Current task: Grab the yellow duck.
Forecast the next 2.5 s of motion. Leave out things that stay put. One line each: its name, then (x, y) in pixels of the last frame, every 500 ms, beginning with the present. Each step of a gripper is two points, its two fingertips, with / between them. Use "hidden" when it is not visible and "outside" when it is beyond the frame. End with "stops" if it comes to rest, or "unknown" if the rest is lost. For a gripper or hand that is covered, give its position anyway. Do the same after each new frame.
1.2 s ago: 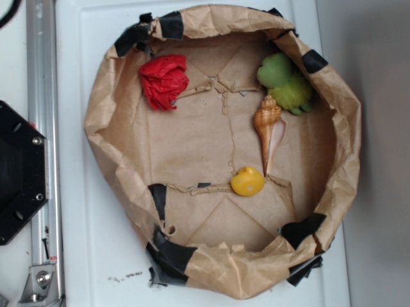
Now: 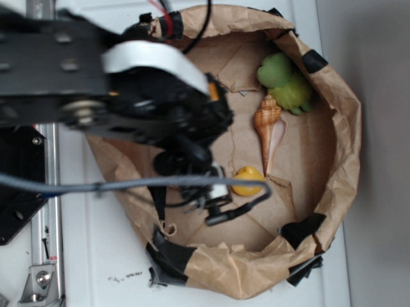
yellow rubber duck: (247, 182) (247, 182) (247, 182) (239, 184) (225, 187) (217, 166)
robot's right gripper: (196, 95)/(216, 159) (225, 104)/(246, 158) (243, 123)/(261, 176) (258, 148)/(269, 200) (248, 166)/(253, 201) (236, 129)/(242, 171)

